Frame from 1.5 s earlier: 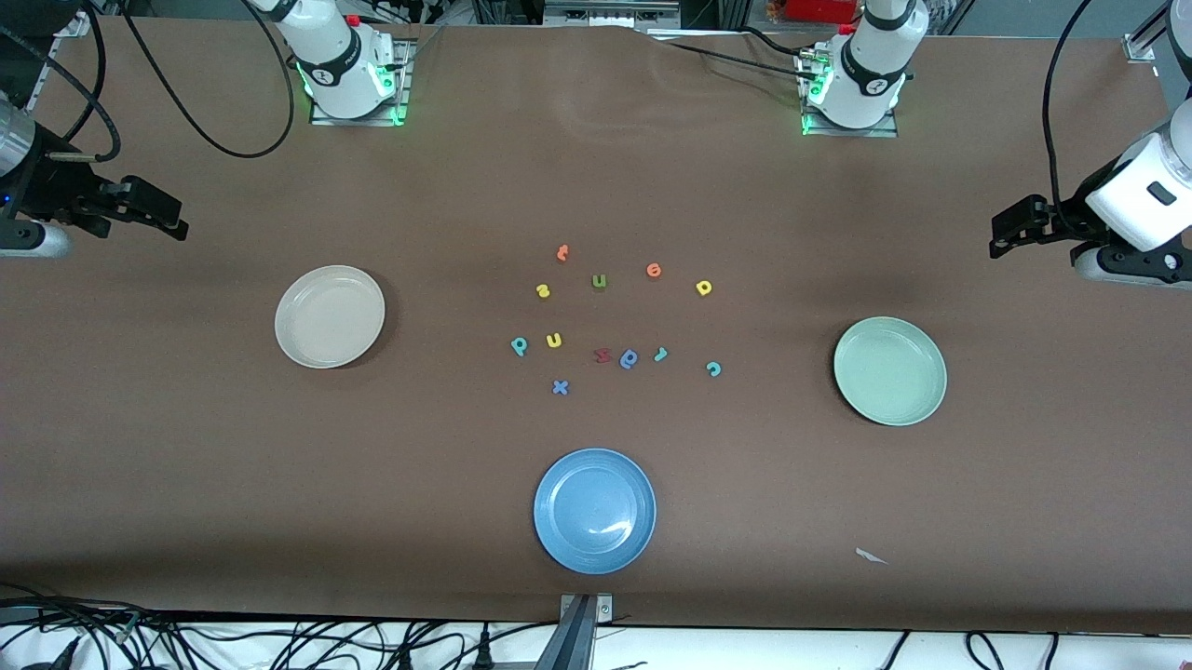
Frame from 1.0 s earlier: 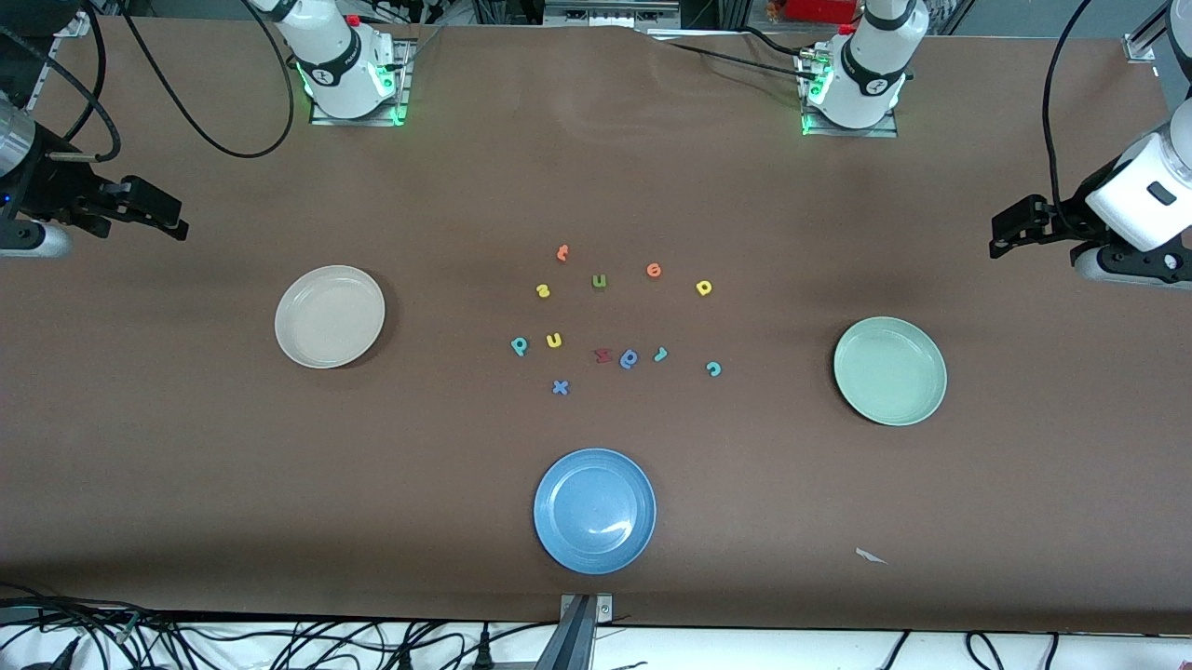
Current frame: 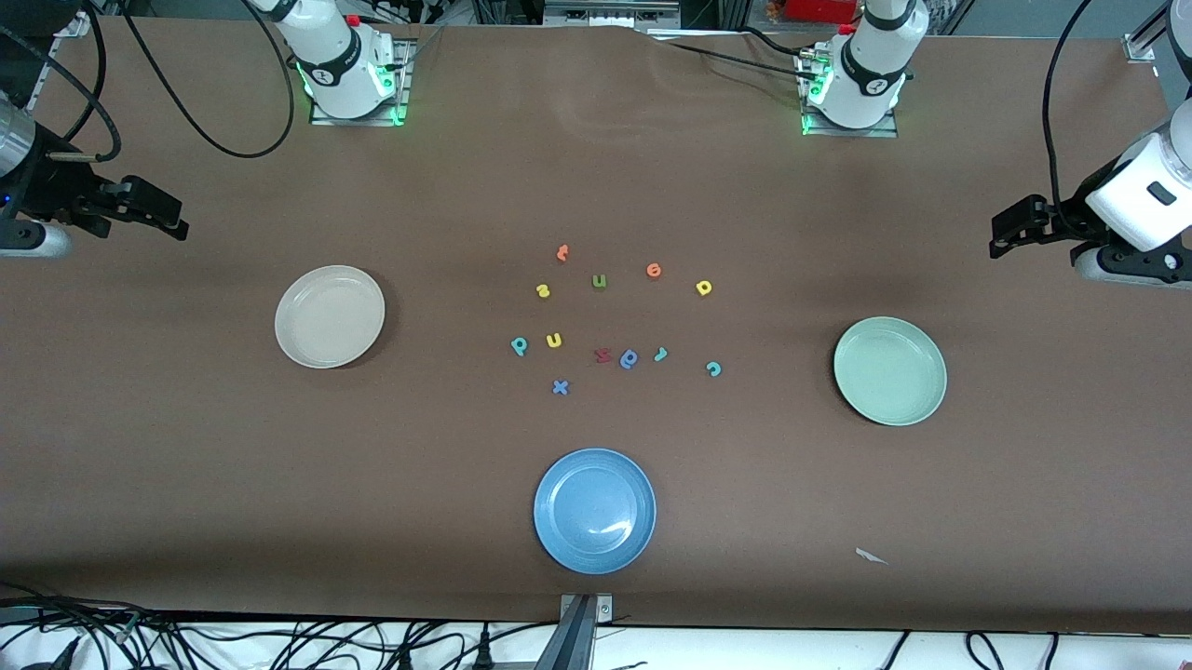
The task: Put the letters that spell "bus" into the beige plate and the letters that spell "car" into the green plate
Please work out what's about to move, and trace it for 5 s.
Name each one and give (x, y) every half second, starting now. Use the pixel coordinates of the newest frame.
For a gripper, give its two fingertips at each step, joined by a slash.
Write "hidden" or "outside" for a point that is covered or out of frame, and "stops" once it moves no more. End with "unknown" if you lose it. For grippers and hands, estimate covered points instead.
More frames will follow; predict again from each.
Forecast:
robot's left gripper: (994, 251)/(1068, 258) (994, 251)/(1068, 258) (994, 251)/(1068, 258) (994, 251)/(1068, 258) (994, 251)/(1068, 258) (994, 251)/(1068, 258) (994, 251)/(1068, 258) (994, 251)/(1068, 258) (994, 251)/(1068, 258) (950, 270)/(1020, 274) (802, 310)/(862, 305)
robot's right gripper: (113, 232)/(183, 234) (113, 232)/(183, 234) (113, 232)/(184, 234) (113, 232)/(184, 234) (113, 232)/(184, 234) (113, 232)/(184, 234) (113, 232)/(184, 234) (113, 232)/(184, 234) (131, 233)/(202, 232) (198, 250)/(265, 245) (332, 301)/(392, 305)

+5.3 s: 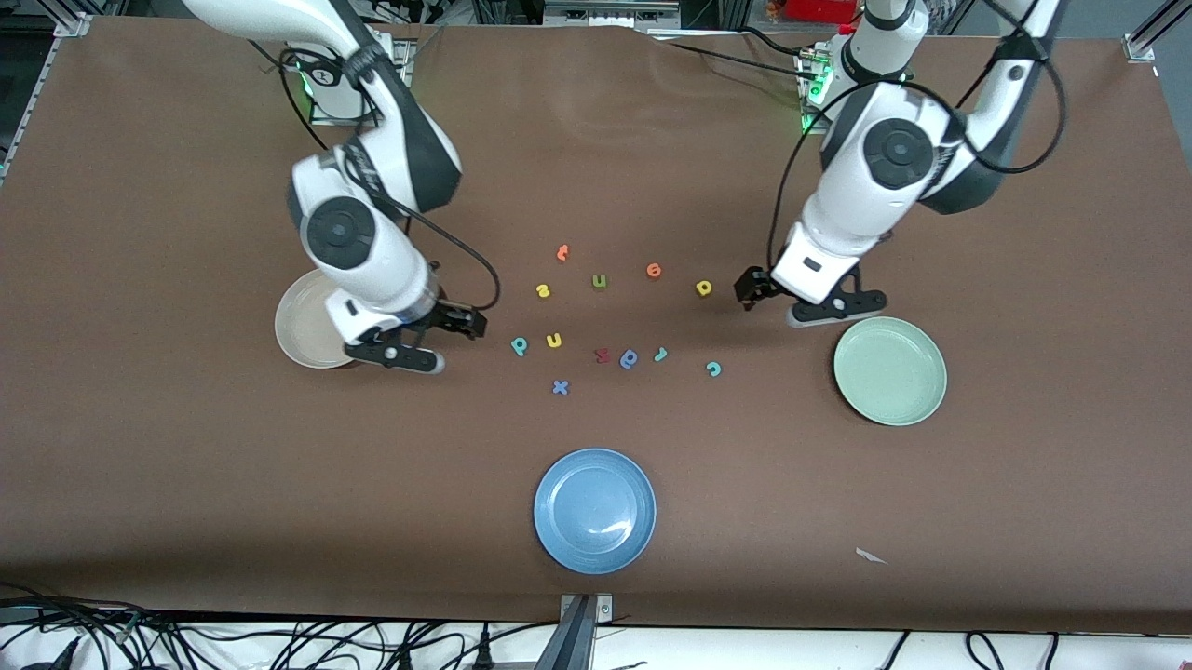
teal letter b: (520, 344) hidden hidden hidden hidden hidden hidden hidden hidden hidden (319, 316)
robot's left gripper: (746, 304)/(800, 296) (691, 298)/(737, 286) (687, 306)/(728, 291) (686, 304)/(725, 291) (682, 292)/(717, 282) (685, 290)/(719, 281) (688, 290)/(713, 284) (693, 289)/(709, 285) (695, 289)/(708, 286) (747, 315)/(762, 313) (860, 349)/(876, 353)
robot's right gripper: (417, 324)/(470, 334) (467, 334)/(501, 350) (494, 337)/(521, 356) (504, 338)/(528, 356) (512, 344)/(524, 353) (472, 349)/(485, 357) (367, 336)/(383, 342) (308, 312)/(324, 317) (302, 308)/(333, 317) (314, 310)/(363, 326) (388, 308)/(434, 332)

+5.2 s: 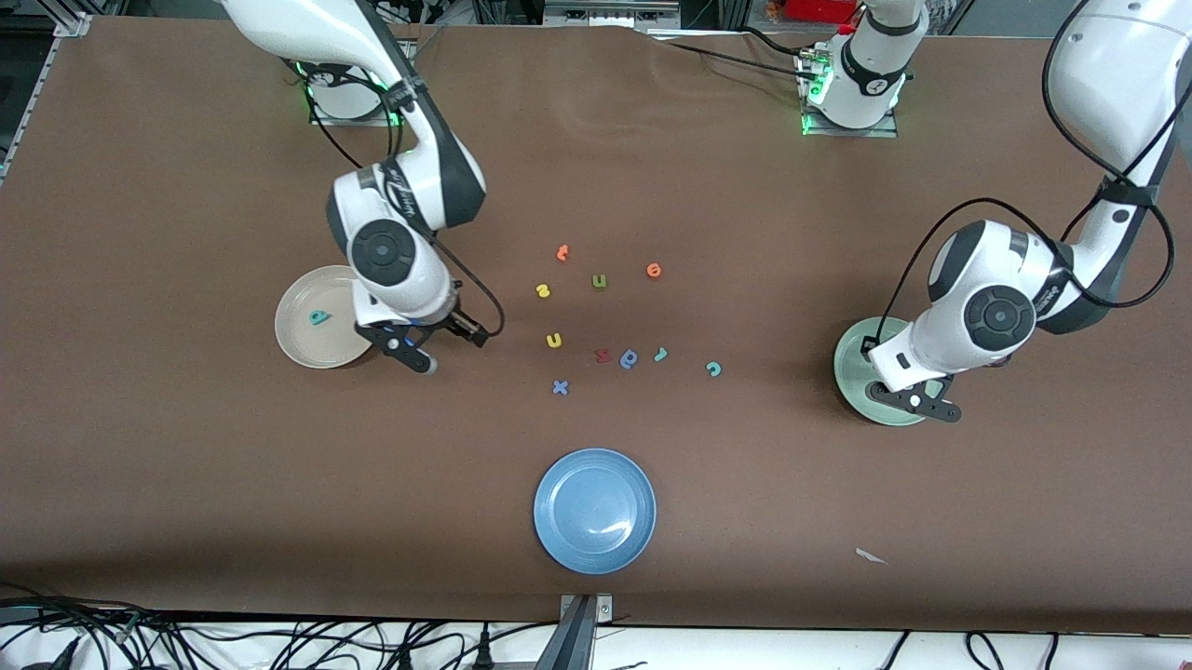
robot's left gripper: (876, 362)/(892, 367) (868, 371)/(899, 382) (785, 368)/(835, 375) (703, 359)/(748, 359) (691, 366)/(733, 364) (697, 366)/(728, 365) (703, 367)/(723, 366) (707, 367)/(720, 367) (729, 375)/(743, 375) (833, 383)/(848, 387) (874, 371)/(895, 381)
robot's right gripper: (429, 310)/(472, 337) (488, 322)/(524, 354) (525, 324)/(551, 349) (537, 329)/(559, 351) (549, 335)/(559, 345) (534, 340)/(546, 349) (445, 339)/(459, 347) (340, 325)/(356, 330) (337, 313)/(352, 318) (335, 310)/(364, 319) (389, 298)/(435, 318)

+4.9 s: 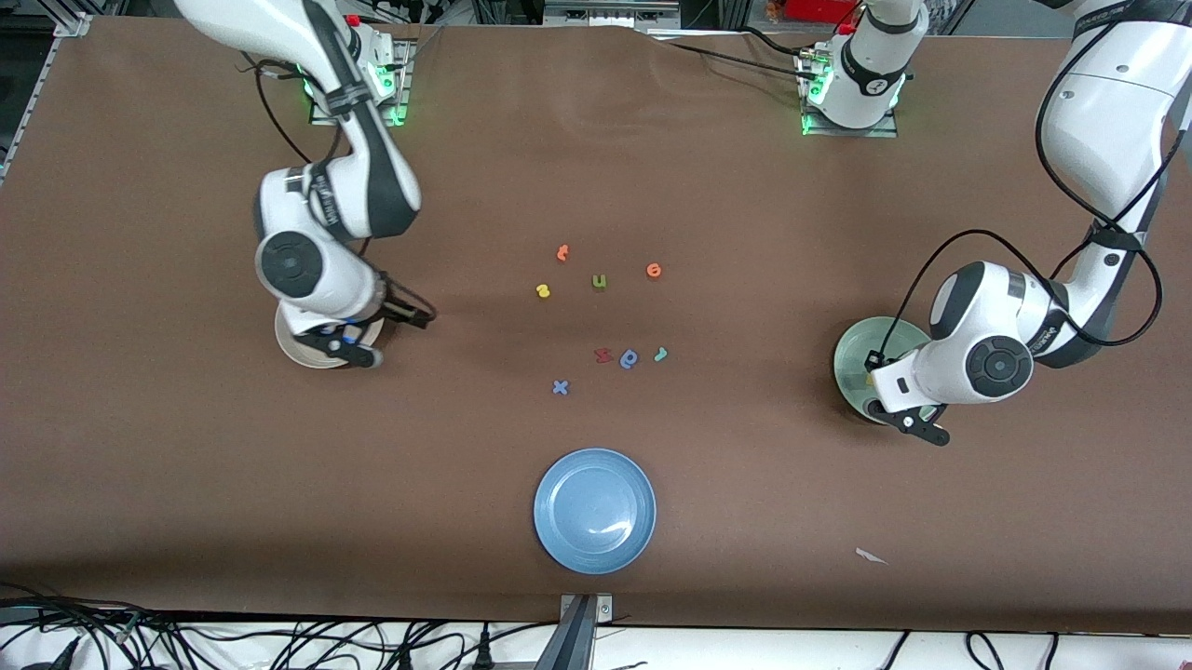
yellow letter s: (542, 290) (542, 290) hidden hidden hidden hidden hidden hidden hidden hidden (335, 294)
robot's left gripper: (877, 372)/(895, 380) (803, 363)/(852, 376) (693, 353)/(742, 358) (649, 354)/(696, 356) (644, 357)/(686, 358) (643, 354)/(677, 356) (651, 357)/(670, 358) (655, 357)/(665, 358) (657, 357)/(663, 357) (701, 375)/(707, 376) (838, 382)/(845, 383)
robot's right gripper: (372, 300)/(420, 319) (485, 289)/(521, 315) (531, 286)/(557, 308) (542, 291)/(554, 301) (530, 294)/(541, 303) (445, 301)/(457, 309) (340, 301)/(354, 307) (319, 293)/(332, 298) (318, 289)/(346, 300) (311, 294)/(359, 309) (286, 300)/(342, 314)

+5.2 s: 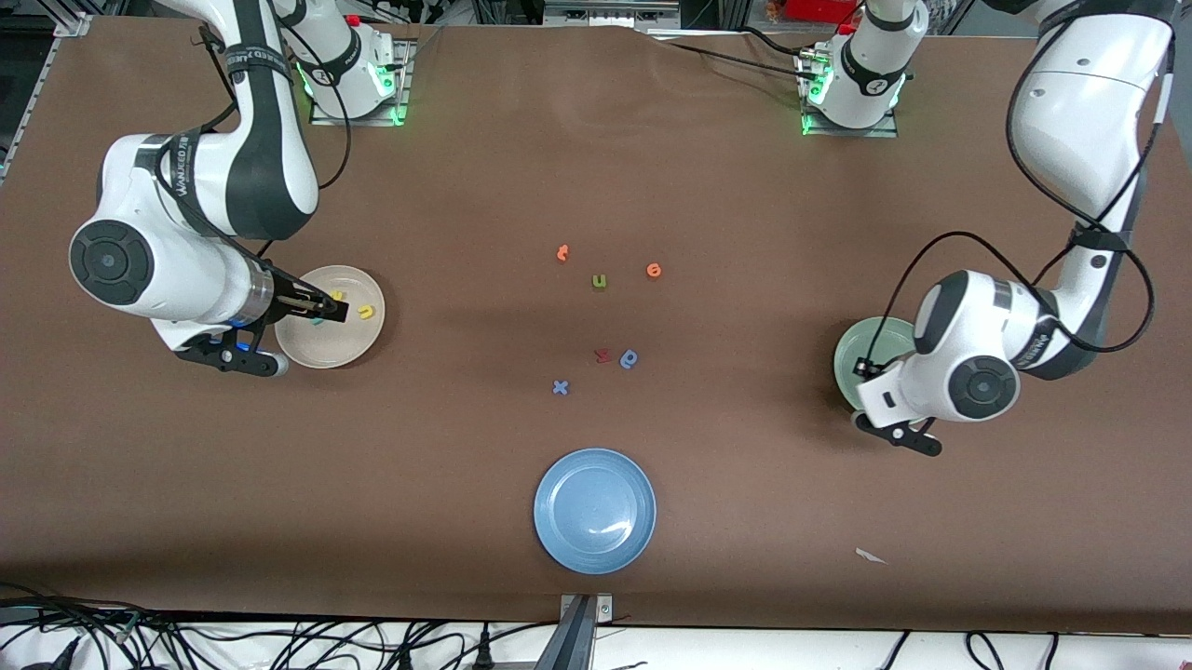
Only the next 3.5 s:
robot's left gripper: (874, 375)/(880, 377) (889, 364)/(920, 378) (910, 361)/(963, 376) (977, 308)/(1042, 318) (1010, 259)/(1087, 270) (1014, 252)/(1089, 262) (1010, 247)/(1085, 258) (997, 245)/(1073, 257)
robot's right gripper: (280, 299)/(338, 312) (242, 298)/(304, 304) (117, 258)/(183, 263) (105, 239)/(176, 241) stops

